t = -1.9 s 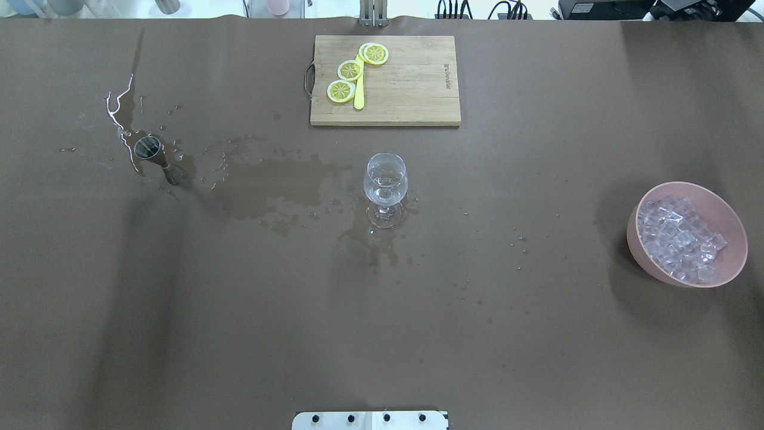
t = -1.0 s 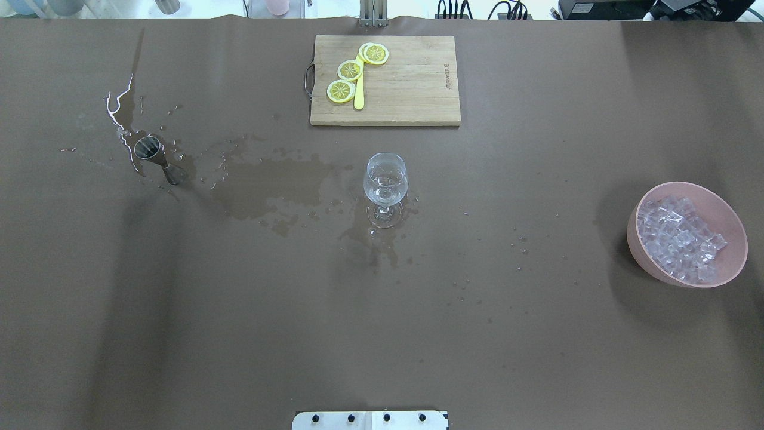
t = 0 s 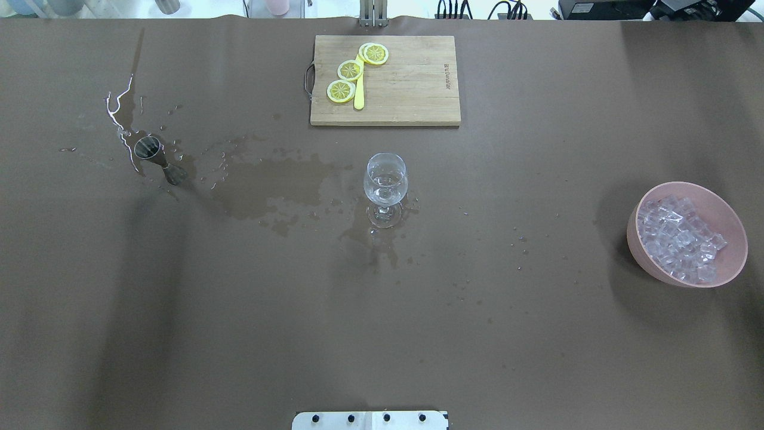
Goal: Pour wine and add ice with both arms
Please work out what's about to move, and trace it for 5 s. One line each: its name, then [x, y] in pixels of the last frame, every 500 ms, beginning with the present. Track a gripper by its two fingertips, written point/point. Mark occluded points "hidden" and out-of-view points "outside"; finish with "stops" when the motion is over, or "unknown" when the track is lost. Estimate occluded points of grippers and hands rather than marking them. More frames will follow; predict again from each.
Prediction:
robot's left gripper: outside outside outside outside/[32, 141] [62, 132]/[92, 152] [80, 142]/[111, 162] [106, 154]/[140, 173] [129, 154]/[163, 173] [139, 153]/[174, 170] [148, 155]/[183, 172] [156, 153]/[191, 170]

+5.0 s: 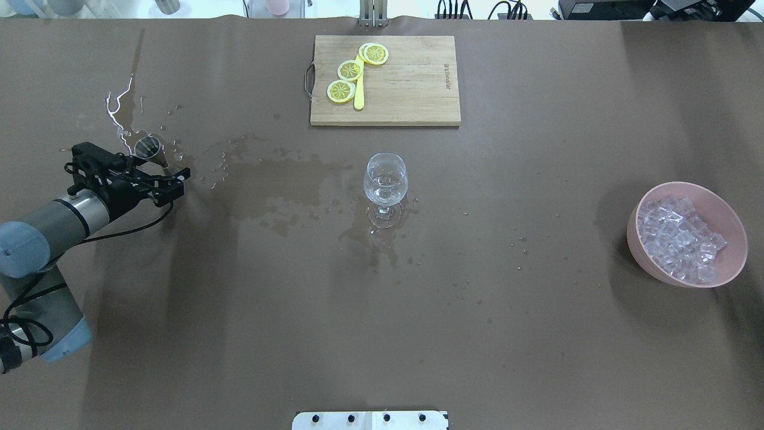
steel jigger: [161, 160] [161, 160] [160, 160] [161, 159] [165, 155] [170, 151] [182, 142] [187, 138] [196, 134] [216, 133] [248, 140]
robot's left gripper: [156, 153]/[190, 170] [163, 153]/[191, 167] [167, 153]/[188, 163] [167, 152]/[186, 161] [169, 153]/[181, 159] [173, 151]/[181, 155] [192, 140]/[200, 143] [199, 136]/[207, 139] [207, 132]/[215, 136] [230, 129]/[239, 134] [254, 140]/[262, 147]

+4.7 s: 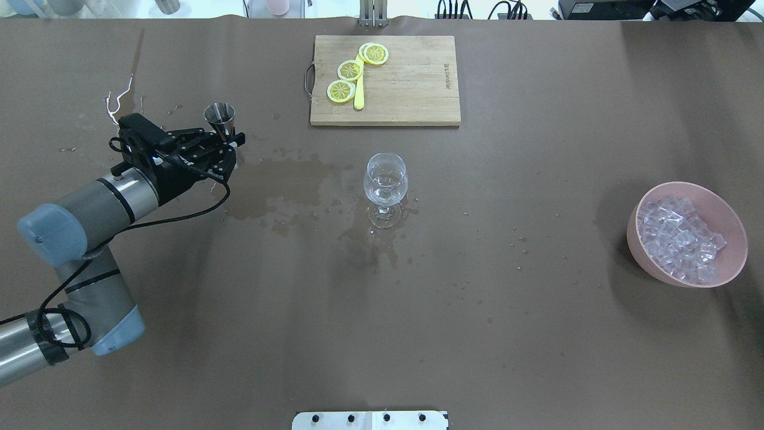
steel jigger: [226, 133] [264, 145] [303, 157] [341, 169] [343, 156] [344, 143] [345, 131] stops
robot's left gripper: [239, 131]/[247, 136] [274, 150]/[282, 157] [322, 162]/[331, 170] [345, 155]/[354, 164] [352, 139]/[359, 148] [346, 119]/[353, 130] [345, 115]/[351, 125] [346, 110]/[351, 120] [342, 108]/[346, 118] [340, 107]/[344, 117] [346, 110]/[348, 121]

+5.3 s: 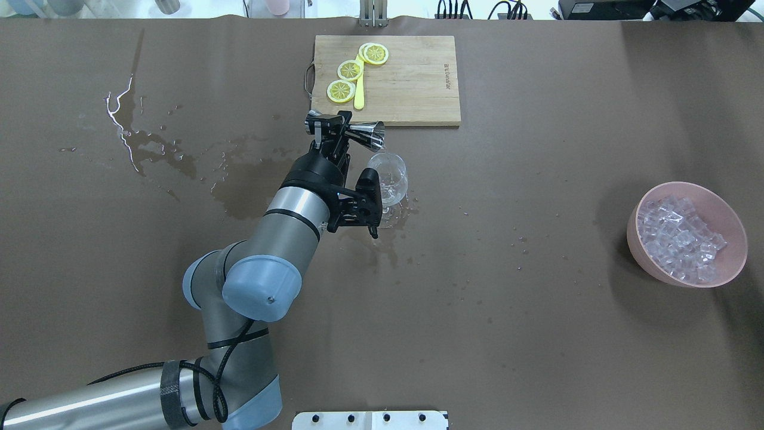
steel jigger: [346, 129] [342, 132] [342, 137] [327, 116] [312, 94] [271, 76] [172, 76] [122, 95] [107, 114] [98, 121] [97, 119]
robot's left gripper: [347, 112]/[349, 122] [345, 113]/[345, 123] [346, 119]/[345, 128] [350, 111]/[350, 121] [323, 81]/[331, 92] [248, 61]/[260, 69] [149, 69]/[162, 73] [120, 90]/[132, 91] [108, 116]/[119, 116] [99, 122]/[109, 122] [99, 115]/[109, 115]

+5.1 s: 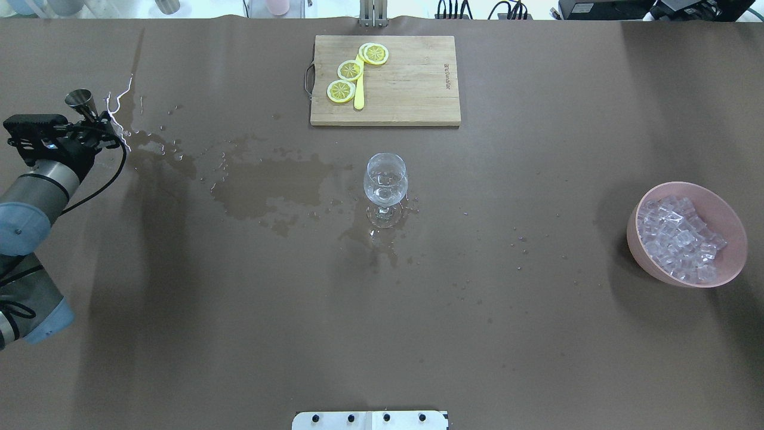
robot's left gripper: [98, 114]/[108, 114] [98, 112]/[108, 112] [99, 109]/[110, 109] [97, 106]/[118, 106] [89, 102]/[121, 102] [65, 83]/[107, 83] [8, 77]/[49, 76] outside outside outside outside
robot's right gripper: outside outside outside outside outside outside outside [747, 126]/outside [700, 133]/[744, 123] [680, 199]/[721, 186] [683, 237]/[719, 222]

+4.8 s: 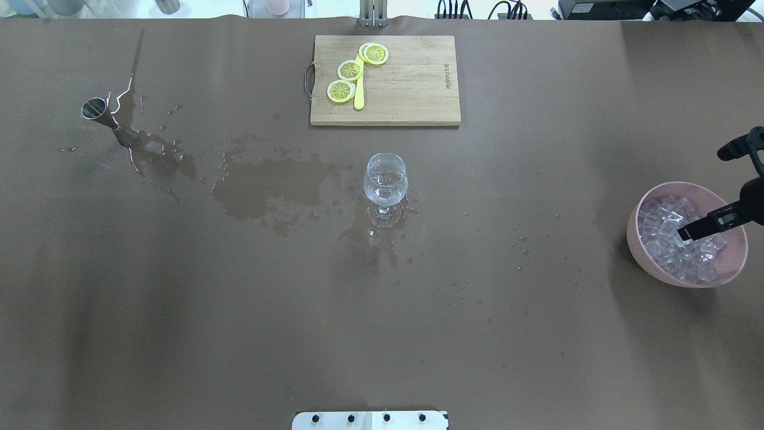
clear ice cube: [671, 250] [671, 250] [671, 249] [673, 247] [674, 243] [625, 207] [508, 190] [409, 174] [382, 165] [385, 179] [386, 187]
robot's right gripper: [685, 231]/[724, 216] [676, 244]/[711, 228] [672, 247]/[702, 233] [668, 245]/[696, 232] [675, 240]/[686, 235] [642, 213]/[653, 209] [511, 184]/[525, 183] [400, 175]/[415, 176] [372, 164]/[387, 165] [364, 156]/[406, 161] [447, 140]/[494, 143]

